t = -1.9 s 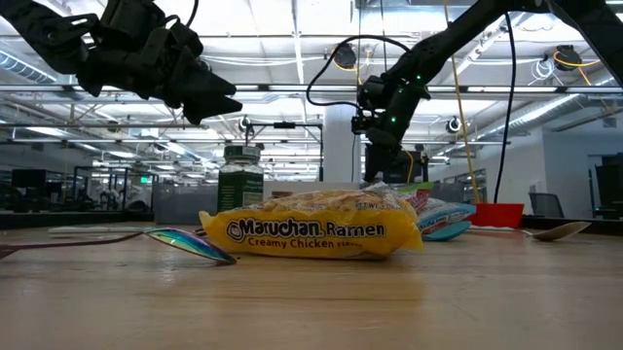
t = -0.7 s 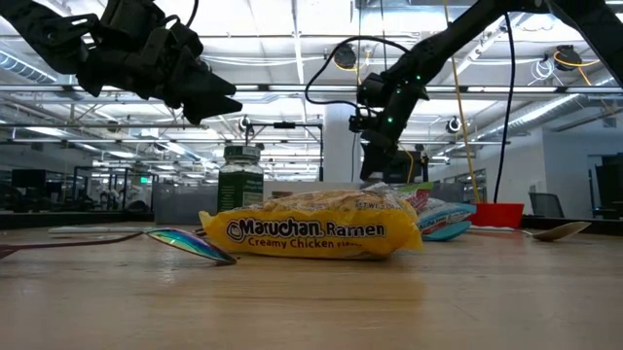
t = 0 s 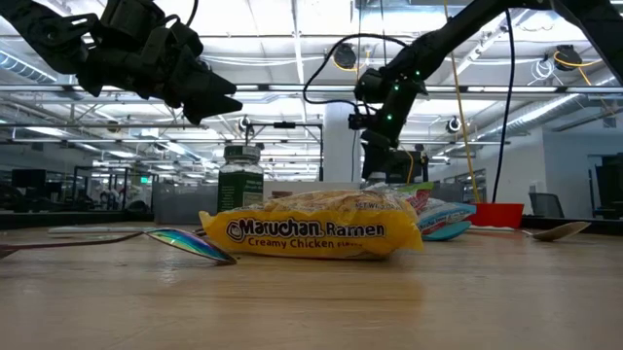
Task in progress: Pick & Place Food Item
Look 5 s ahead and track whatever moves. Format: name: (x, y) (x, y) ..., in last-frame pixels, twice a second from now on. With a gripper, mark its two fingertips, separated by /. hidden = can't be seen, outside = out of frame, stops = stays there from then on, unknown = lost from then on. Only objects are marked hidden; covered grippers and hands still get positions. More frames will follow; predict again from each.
robot's left gripper: (243, 106)/(236, 90) (245, 106)/(242, 91) (243, 109)/(239, 90) (247, 79)/(239, 56) (253, 101)/(255, 80) (258, 106)/(264, 87) (256, 111)/(264, 96) (257, 109)/(263, 97) stops
robot's right gripper: (364, 175)/(369, 174) (354, 116)/(362, 119) (324, 99)/(333, 114) (338, 33)/(339, 59) (337, 35)/(337, 62) (335, 62)/(337, 85) (335, 65)/(338, 79) (375, 99)/(382, 113) (447, 176)/(464, 191) (456, 202)/(476, 227) (456, 208)/(476, 234)

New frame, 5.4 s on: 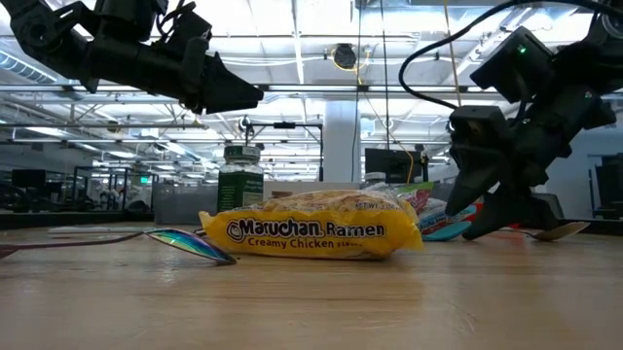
teal plastic spoon: (413, 230) (406, 224) (383, 194) (349, 126) (345, 126) (341, 114) (335, 96) (331, 83) stops
robot's left gripper: (259, 103)/(264, 95) (259, 103)/(264, 95) (265, 89)/(270, 84) (278, 78)/(276, 82) (307, 77)/(306, 88) (330, 89)/(333, 105) (322, 81)/(328, 100) (325, 90)/(329, 101) (325, 91)/(328, 98) (324, 88)/(326, 95) (324, 89)/(325, 93)
robot's right gripper: (450, 218)/(466, 238) (452, 226)/(453, 226) (428, 198)/(428, 198) (403, 147)/(403, 147) (392, 137)/(392, 137) (385, 120)/(385, 120) (379, 99)/(379, 99) (378, 95)/(378, 95) (378, 95)/(378, 95) (379, 102)/(379, 102) (379, 101)/(379, 101)

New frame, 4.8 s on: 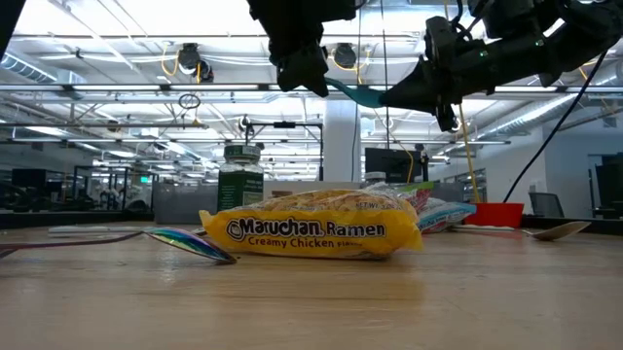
teal plastic spoon: (331, 85) (331, 85) (331, 85) (332, 84) (326, 84) (307, 84) (304, 97) (305, 124) (308, 149) (312, 162) hidden
robot's left gripper: (324, 87)/(325, 94) (326, 92)/(326, 94) (327, 93)/(328, 95) (327, 93)/(328, 95) (321, 96)/(321, 98) (298, 89)/(299, 89) (303, 112)/(304, 112) (301, 138)/(301, 137) (308, 162)/(309, 161) (311, 173)/(312, 172) (313, 195)/(314, 195)
robot's right gripper: (379, 102)/(379, 102) (379, 101)/(379, 101) (379, 102)/(379, 102) (379, 101)/(379, 102) (376, 86)/(379, 97) (382, 59)/(385, 74) (386, 54)/(388, 67) (387, 68)/(390, 82) (388, 76)/(393, 88) stops

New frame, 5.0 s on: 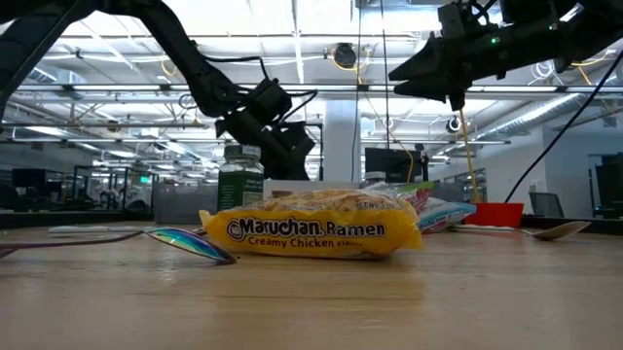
robot's left gripper: (313, 195)/(314, 195) (308, 198)/(309, 198) (313, 172)/(313, 172) (310, 197)/(310, 197) (308, 201)/(309, 201) (302, 203)/(302, 203) (310, 207)/(310, 207) (307, 215)/(307, 214) (304, 212)/(306, 212) (322, 151)/(324, 146) (317, 130)/(312, 116)
robot's right gripper: (389, 78)/(394, 91) (388, 78)/(393, 89) (389, 81)/(394, 93) (390, 83)/(395, 94) (390, 84)/(396, 95) (389, 89)/(396, 99) (387, 91)/(394, 100) (388, 94)/(395, 103) (388, 95)/(395, 104) (389, 98)/(396, 107) (394, 114)/(401, 121)

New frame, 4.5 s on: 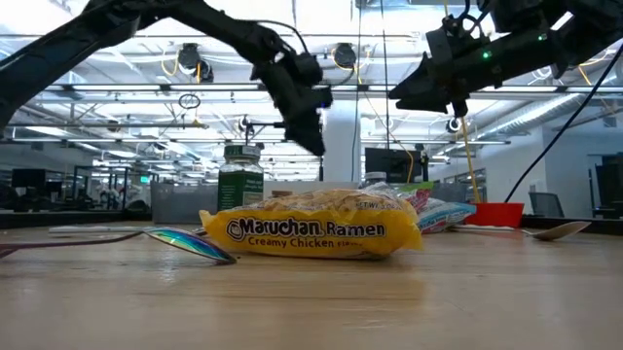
robot's left gripper: (322, 151)/(324, 146) (317, 130)/(312, 116) (290, 105)/(285, 93) (190, 59)/(176, 38) (165, 42)/(153, 15) (201, 52)/(198, 29) (227, 88)/(232, 74) (240, 94)/(245, 71) (244, 91)/(248, 70) (243, 88)/(246, 71) (242, 91)/(244, 76)
robot's right gripper: (389, 98)/(396, 107) (394, 114)/(401, 121) (394, 114)/(401, 122) (383, 128)/(391, 141) (350, 68)/(352, 91) (354, 50)/(351, 71) (349, 58)/(349, 76) (347, 66)/(347, 91) (347, 62)/(347, 89) (347, 55)/(348, 79) (368, 26)/(371, 51)

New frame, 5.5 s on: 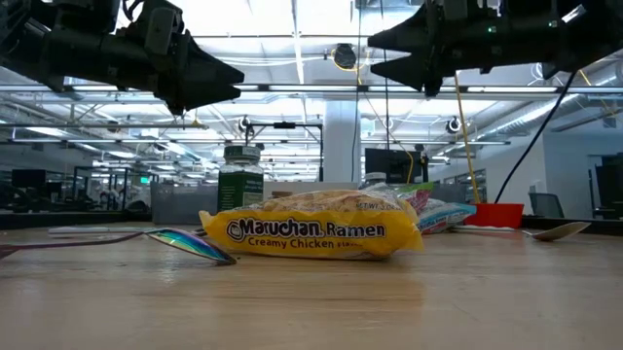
robot's left gripper: (242, 91)/(244, 76) (243, 91)/(244, 74) (243, 90)/(244, 72) (238, 111)/(235, 85) (254, 70)/(248, 33) (230, 102)/(240, 62) (222, 160)/(244, 125) (230, 197)/(255, 162) (241, 219)/(268, 182) (237, 230)/(265, 195) (237, 230)/(264, 195)
robot's right gripper: (367, 44)/(370, 69) (369, 41)/(367, 69) (369, 43)/(368, 72) (370, 48)/(368, 76) (370, 54)/(369, 81) (370, 61)/(369, 88) stops

